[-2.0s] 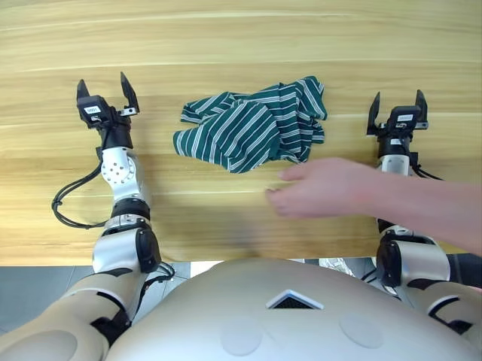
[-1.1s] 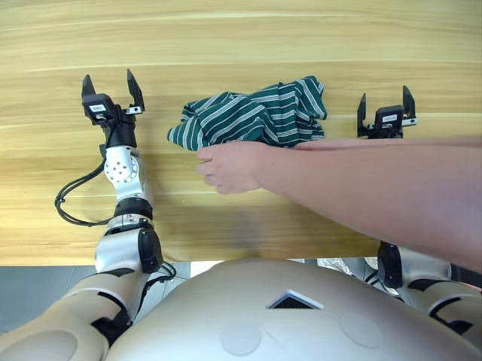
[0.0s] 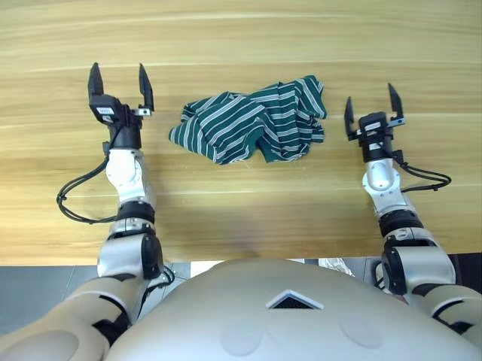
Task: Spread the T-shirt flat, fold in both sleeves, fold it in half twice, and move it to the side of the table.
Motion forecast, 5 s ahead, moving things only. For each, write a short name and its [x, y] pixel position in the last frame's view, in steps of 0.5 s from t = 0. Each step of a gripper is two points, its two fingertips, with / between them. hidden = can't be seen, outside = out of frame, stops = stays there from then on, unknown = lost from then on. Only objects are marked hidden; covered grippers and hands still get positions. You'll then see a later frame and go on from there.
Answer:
green striped T-shirt: [254, 123] [254, 123] [254, 123] [254, 123] [255, 122] [255, 120] [264, 140] [261, 56] [264, 4] [254, 74] [250, 102]
left gripper: [96, 62]/[141, 63] [213, 146]/[227, 180] [203, 120]/[212, 154] [208, 123]/[221, 158] [211, 132]/[217, 153] [214, 140]/[215, 144] [175, 132]/[179, 136] [140, 0]/[148, 2] [167, 31]/[172, 35] [173, 113]/[175, 118] [170, 152]/[179, 165]
right gripper: [389, 83]/[349, 96] [336, 123]/[311, 155] [311, 139]/[297, 168] [311, 133]/[298, 160] [305, 139]/[297, 156] [307, 137]/[305, 141] [361, 145]/[358, 150] outside [361, 0]/[355, 4] [337, 112]/[333, 117] [331, 156]/[322, 170]

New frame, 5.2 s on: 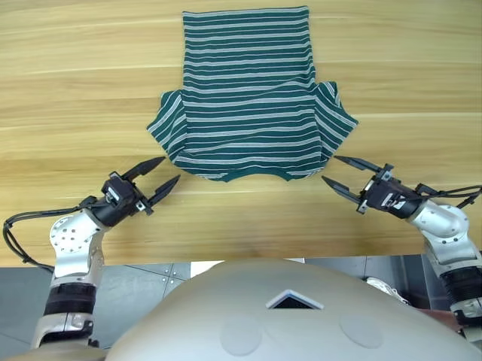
green striped T-shirt: [250, 102] [252, 102] [242, 114] [241, 116] [241, 119] stops
left gripper: [166, 156]/[181, 174] [230, 117]/[235, 137] [218, 133]/[225, 152] [214, 132]/[223, 150] [210, 136]/[219, 153] [117, 102]/[140, 119] [104, 125]/[122, 141] [135, 148]/[143, 165] [134, 134]/[141, 151] [136, 131]/[142, 144] [141, 137]/[143, 142]
right gripper: [334, 156]/[322, 176] [342, 89]/[325, 110] [337, 105]/[325, 123] [332, 112]/[321, 129] [339, 118]/[326, 134] [360, 87]/[337, 109] [360, 78]/[333, 100] [352, 90]/[329, 110] [352, 98]/[331, 117] [352, 103]/[331, 121] [352, 106]/[331, 123]

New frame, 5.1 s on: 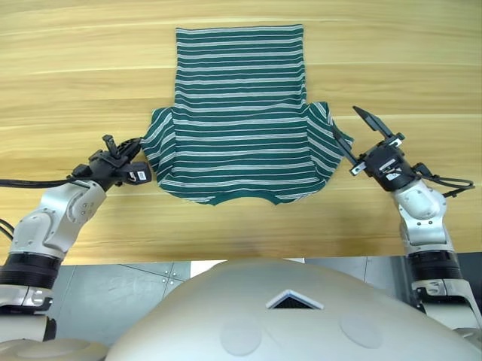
green striped T-shirt: [242, 123] [243, 120] [248, 119] [250, 119] stops
left gripper: [142, 138]/[143, 141] [150, 126]/[152, 129] [185, 120]/[188, 123] [199, 131]/[205, 142] [200, 119]/[210, 136] [192, 93]/[207, 116] [198, 98]/[212, 119] [200, 103]/[214, 124] [203, 108]/[217, 128] [205, 112]/[218, 131] [207, 113]/[219, 133]
right gripper: [352, 106]/[331, 123] [354, 107]/[333, 126] [349, 111]/[328, 130] [346, 113]/[326, 133] [349, 118]/[335, 138] [356, 125]/[350, 142] [352, 125]/[351, 137] [354, 129]/[351, 140] [356, 134]/[351, 144] [353, 132]/[349, 140] [348, 126]/[346, 131]

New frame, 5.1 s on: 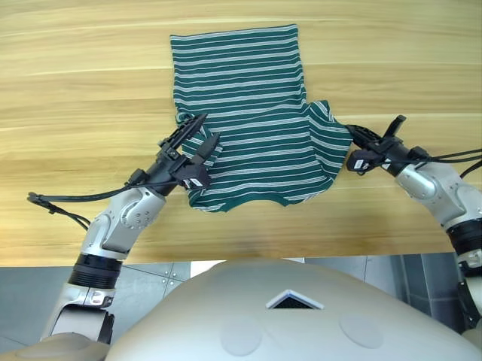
green striped T-shirt: [251, 122] [247, 119] [244, 118] [244, 119] [247, 123] [253, 133] [256, 138] stops
left gripper: [207, 114]/[219, 133] [209, 119]/[221, 139] [211, 118]/[223, 137] [211, 119]/[222, 139] [200, 135]/[210, 155] [175, 172]/[182, 191] [176, 197]/[180, 217] [205, 202]/[203, 224] [200, 211]/[200, 216] [201, 211]/[200, 216] [202, 199]/[201, 204]
right gripper: [347, 125]/[346, 129] [328, 131]/[327, 135] [305, 125]/[304, 130] [302, 133]/[299, 144] [315, 143]/[308, 160] [341, 153]/[332, 171] [353, 170]/[344, 187] [342, 186]/[336, 202] [331, 200]/[328, 217] [327, 204]/[325, 211] [329, 196]/[328, 201]

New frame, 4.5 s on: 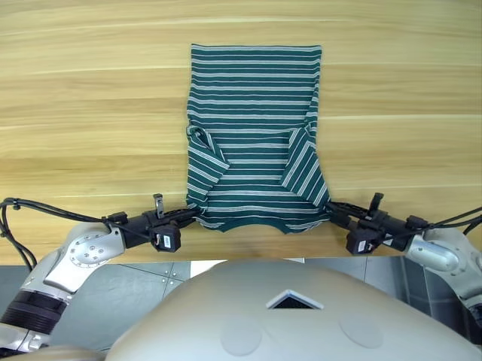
green striped T-shirt: [256, 138] [254, 137] [251, 123] [252, 104] [251, 98] [250, 95] [266, 114] [287, 137] [274, 127] [257, 116] [251, 134]
left gripper: [201, 211]/[200, 216] [202, 199]/[201, 204] [200, 130]/[201, 136] [190, 70]/[192, 76] [182, 65]/[186, 70] [164, 45]/[183, 64] [134, 33]/[164, 54] [101, 24]/[141, 45] [171, 51]/[196, 78] [229, 74]/[242, 105] [139, 52]/[177, 68]
right gripper: [327, 204]/[325, 211] [329, 196]/[328, 201] [339, 134]/[337, 140] [328, 60]/[324, 65] [313, 41]/[310, 46] [327, 22]/[310, 45] [335, 72]/[318, 99] [339, 140]/[328, 166] [355, 103]/[334, 129] [360, 67]/[330, 92] [310, 137]/[292, 161]

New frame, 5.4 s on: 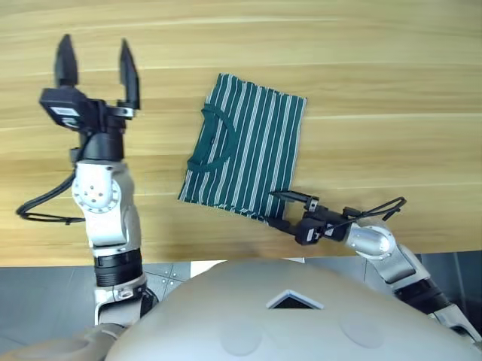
green striped T-shirt: [246, 149] [256, 144] [257, 145] [257, 145] [257, 145] [257, 145] [257, 145] [259, 144] [263, 126] [265, 113] [266, 110]
left gripper: [67, 34]/[124, 38] [108, 75]/[151, 103] [182, 168]/[187, 198] [221, 176]/[216, 206] [217, 183]/[214, 203] [216, 188]/[214, 200] [217, 193]/[215, 198] [221, 171]/[222, 176] [226, 122]/[226, 126] [222, 85]/[227, 94] [214, 74]/[224, 90]
right gripper: [270, 193]/[261, 217] [301, 183]/[288, 208] [352, 153]/[336, 180] [322, 173]/[316, 196] [310, 189]/[306, 213] [305, 198]/[303, 213] [302, 204]/[302, 209] [312, 188]/[310, 194] [317, 128]/[315, 134] [320, 80]/[315, 92] [320, 61]/[311, 83]

